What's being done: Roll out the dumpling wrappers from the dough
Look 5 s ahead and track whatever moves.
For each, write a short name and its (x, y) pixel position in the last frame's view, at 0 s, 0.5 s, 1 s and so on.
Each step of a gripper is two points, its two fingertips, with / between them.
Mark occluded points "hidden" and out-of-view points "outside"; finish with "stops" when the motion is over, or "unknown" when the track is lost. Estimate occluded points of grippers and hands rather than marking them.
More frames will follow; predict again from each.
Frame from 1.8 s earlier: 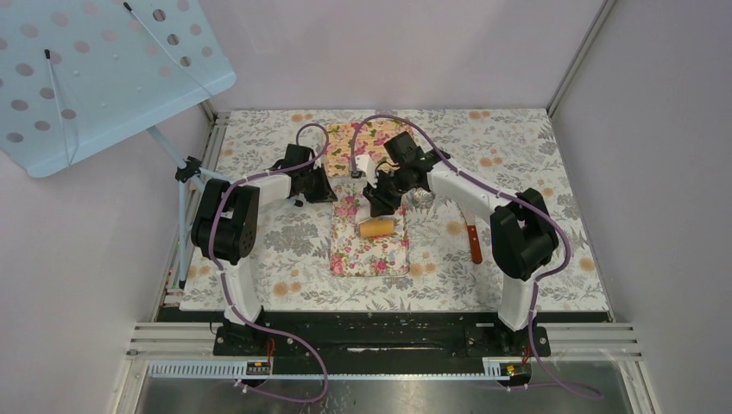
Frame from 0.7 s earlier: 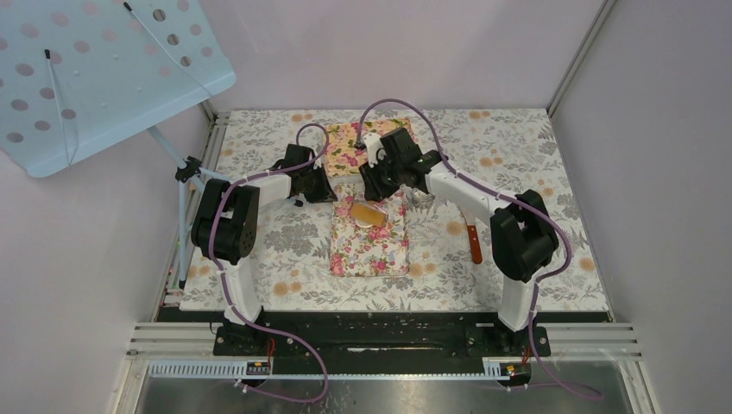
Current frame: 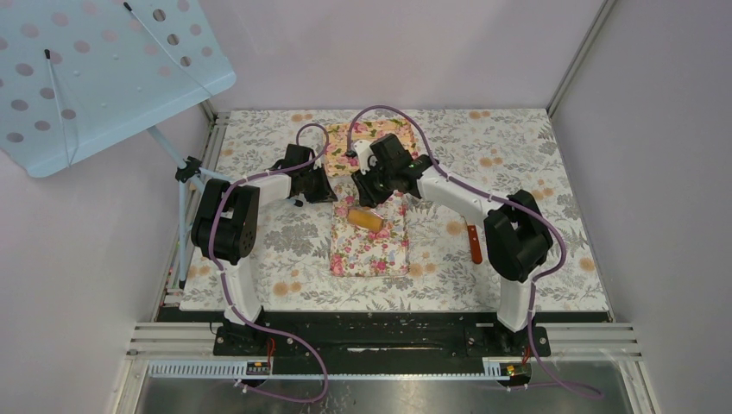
robot's right gripper: (363, 203)/(369, 197) (363, 206)/(368, 200) (361, 208)/(366, 202) (359, 213)/(364, 206) (356, 229)/(360, 221) (365, 204)/(369, 195) (366, 207)/(369, 199) (362, 204)/(366, 196) stops

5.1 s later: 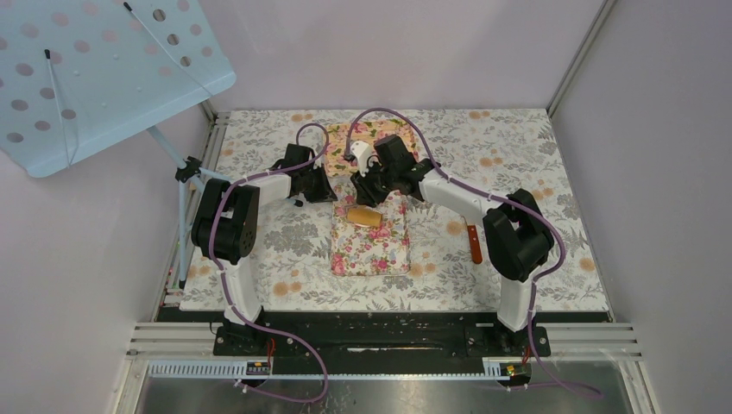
wooden hand roller: (367, 207) (364, 221) (361, 234) (374, 226) (378, 200) (374, 199) (372, 202) (370, 208) (367, 212) (365, 215) (363, 217)
robot's right gripper: (360, 203)/(365, 197) (359, 207)/(363, 201) (355, 225)/(360, 220) (370, 212)/(374, 205) (370, 192)/(375, 185) (363, 196)/(367, 188) (366, 196)/(372, 189) (364, 202)/(371, 197) (363, 204)/(370, 199) (360, 208)/(367, 203) (357, 209)/(364, 205)

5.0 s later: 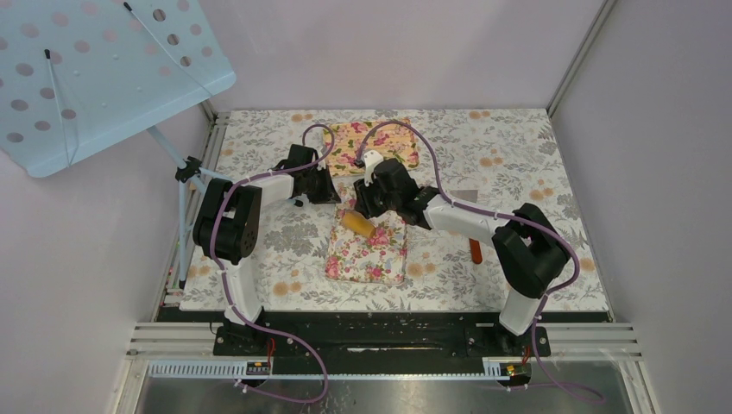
wooden hand roller: (364, 216) (356, 229) (366, 217) (371, 215) (372, 215) (374, 222) (375, 228) (374, 193) (387, 201) (385, 202) (380, 213)
robot's right gripper: (358, 209)/(365, 204) (350, 220)/(357, 215) (360, 213)/(365, 206) (365, 206)/(368, 198) (366, 210)/(368, 202) (369, 217)/(370, 209) (375, 233)/(377, 225) (367, 183)/(374, 179) (384, 192)/(392, 190) (379, 184)/(387, 180) (372, 213)/(377, 206)

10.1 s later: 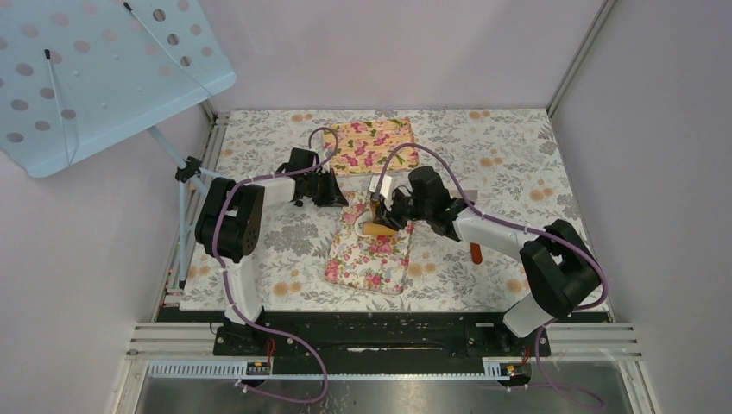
wooden hand roller: (379, 222) (380, 232) (380, 220) (378, 213) (379, 216) (380, 220) (384, 221) (386, 213) (386, 201) (385, 203) (379, 205)
robot's right gripper: (374, 221)/(376, 212) (372, 230)/(374, 222) (375, 210)/(378, 202) (372, 210)/(376, 202) (374, 213)/(378, 205) (376, 216)/(380, 209) (380, 226)/(384, 219) (380, 192)/(385, 184) (378, 196)/(383, 188) (381, 199)/(385, 191) (376, 203)/(379, 194)

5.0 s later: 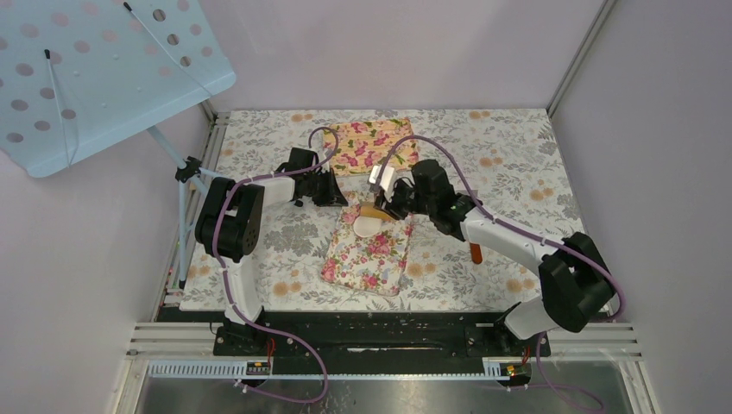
wooden hand roller: (379, 205) (375, 211) (374, 210) (374, 212) (374, 219) (376, 221) (379, 221) (379, 219) (378, 219) (377, 222) (377, 216)
robot's right gripper: (375, 205)/(378, 195) (372, 211)/(375, 202) (372, 213)/(375, 204) (372, 218)/(374, 208) (369, 224)/(371, 215) (371, 232)/(373, 223) (376, 237)/(379, 228) (372, 215)/(376, 207) (374, 213)/(378, 206) (373, 218)/(378, 212) (377, 222)/(382, 216)

